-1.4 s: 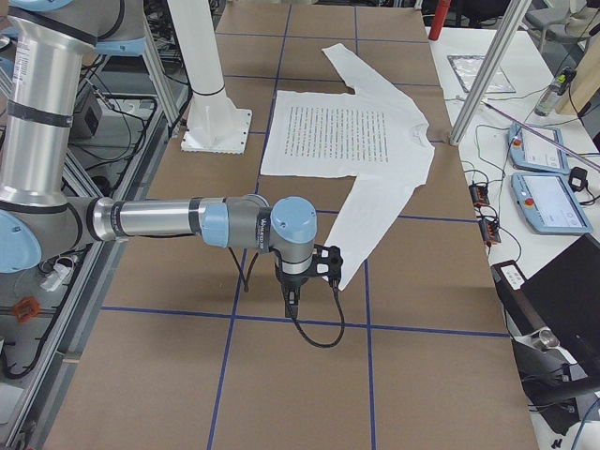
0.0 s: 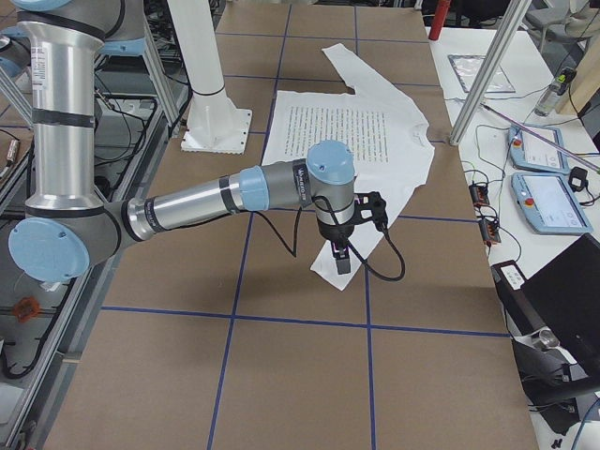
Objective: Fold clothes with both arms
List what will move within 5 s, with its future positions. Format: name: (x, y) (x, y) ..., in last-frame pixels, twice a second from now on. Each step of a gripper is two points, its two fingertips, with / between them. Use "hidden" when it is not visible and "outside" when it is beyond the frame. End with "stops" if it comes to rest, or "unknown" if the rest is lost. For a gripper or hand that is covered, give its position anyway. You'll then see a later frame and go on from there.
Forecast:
robot's right gripper: (336, 240)/(343, 271) (342, 239)/(348, 269) (344, 233)/(344, 262) (337, 239)/(333, 264) (330, 253)/(324, 273) (324, 261)/(320, 276) (323, 264)/(319, 274) (322, 264)/(322, 265) (343, 230)/(343, 230) (381, 169)/(381, 169) (381, 110)/(381, 110)

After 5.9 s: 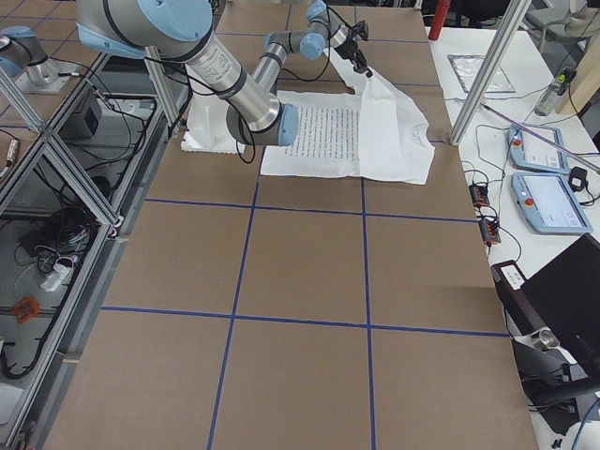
robot's left gripper: outside outside outside outside outside/(342, 1) (341, 11)/(334, 19) (336, 30)/(330, 38) (330, 43)/(323, 51) (327, 49)/(321, 55) (327, 50)/(322, 56) (325, 54)/(325, 54)
robot's right gripper: (367, 78)/(367, 78) (354, 80)/(354, 80) (350, 66)/(349, 74) (367, 72)/(363, 85) (376, 91)/(374, 106) (374, 125)/(377, 143) (370, 153)/(376, 175) (366, 157)/(373, 179) stops

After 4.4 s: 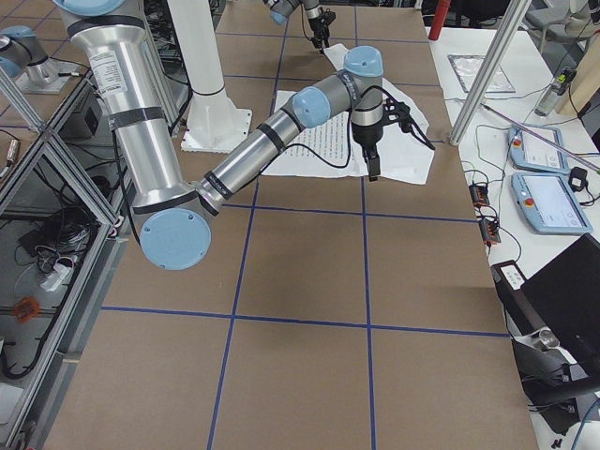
robot's left gripper: (327, 50)/(322, 56) (325, 53)/(324, 54) (331, 52)/(331, 52) (353, 49)/(353, 49) (373, 63)/(373, 63) (377, 93)/(377, 93) (372, 108)/(372, 108) (354, 123)/(353, 124) (349, 128)/(346, 129) (358, 116)/(348, 122) (358, 90)/(347, 95)
robot's right gripper: (366, 158)/(373, 180) (366, 157)/(373, 179) (366, 157)/(373, 179) (367, 157)/(374, 179) (368, 156)/(374, 178) (368, 157)/(374, 179) (368, 159)/(374, 181) (368, 160)/(374, 182) (368, 160)/(374, 182) (368, 151)/(372, 173) (361, 134)/(361, 153)

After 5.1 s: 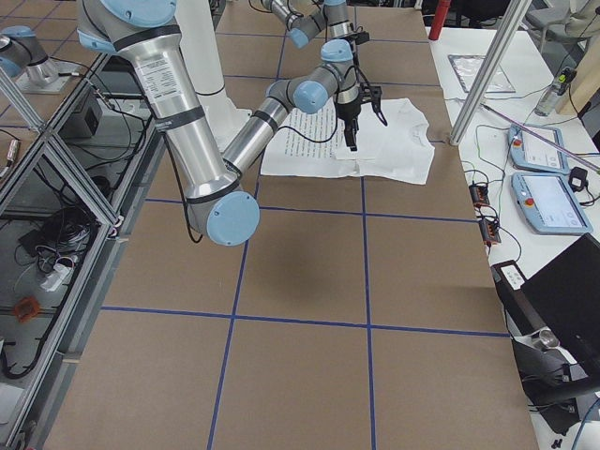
robot's left gripper: (355, 84)/(345, 90) (335, 62)/(326, 68) (312, 66)/(306, 73) (296, 79)/(292, 87) (287, 88)/(284, 94) (284, 91)/(282, 95) (285, 93)/(285, 93) (283, 86)/(283, 86) stops
robot's right gripper: (357, 132)/(356, 151) (316, 132)/(311, 150) (283, 146)/(277, 165) (279, 148)/(272, 166) (278, 148)/(271, 166) (278, 148)/(271, 167) (275, 150)/(269, 168) (269, 156)/(263, 173) (266, 161)/(262, 174) stops

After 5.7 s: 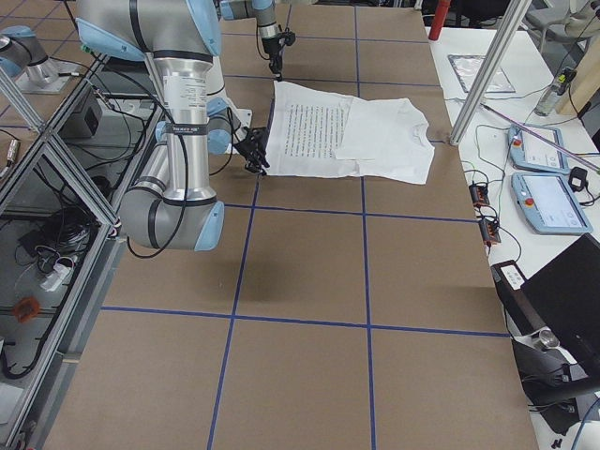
white long-sleeve printed shirt: (350, 136) (348, 134) (346, 133) (340, 132) (330, 131) (337, 133) (344, 135) (349, 138) (352, 140) stops
robot's left gripper: (280, 83)/(280, 83) (280, 83)/(280, 83) (280, 81)/(280, 81) (272, 59)/(272, 59) (278, 45)/(278, 45) (318, 44)/(318, 44) (352, 54)/(352, 54) (376, 76)/(376, 76) (382, 86)/(382, 86) (382, 87)/(382, 87) (374, 79)/(370, 87)
robot's right gripper: (268, 168)/(265, 175) (267, 173)/(267, 174) (269, 161)/(268, 162) (260, 132)/(260, 133) (270, 114)/(270, 114) (305, 115)/(304, 116) (343, 127)/(343, 128) (367, 142)/(367, 143) (375, 158)/(375, 159) (379, 162)/(379, 164) (381, 155)/(377, 166)

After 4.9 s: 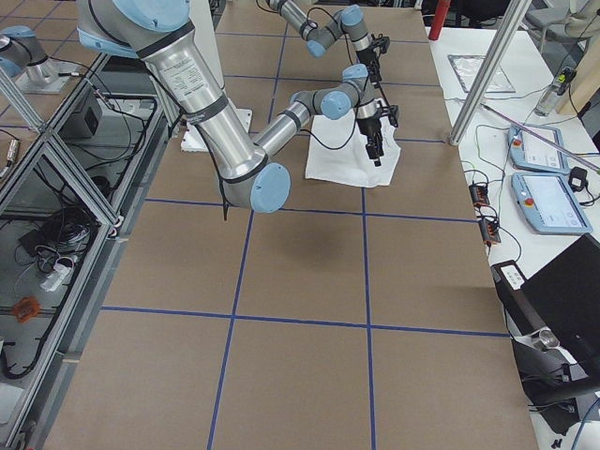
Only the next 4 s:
white long-sleeve printed shirt: (352, 143) (352, 143) (352, 143) (351, 140) (349, 137) (350, 131) (364, 117) (378, 103) (381, 102)
robot's left gripper: (376, 81)/(373, 88) (347, 82)/(341, 90) (329, 96)/(325, 103) (327, 99)/(325, 104) (326, 101)/(326, 101) (338, 84)/(338, 84) (381, 64)/(380, 64) (408, 64)/(408, 64) (407, 54)/(403, 64)
robot's right gripper: (381, 155)/(378, 166) (380, 151)/(377, 164) (380, 150)/(376, 164) (380, 150)/(376, 163) (379, 150)/(376, 163) (377, 146)/(373, 160) (370, 139)/(366, 152) (365, 133)/(360, 147) (364, 121)/(356, 136)

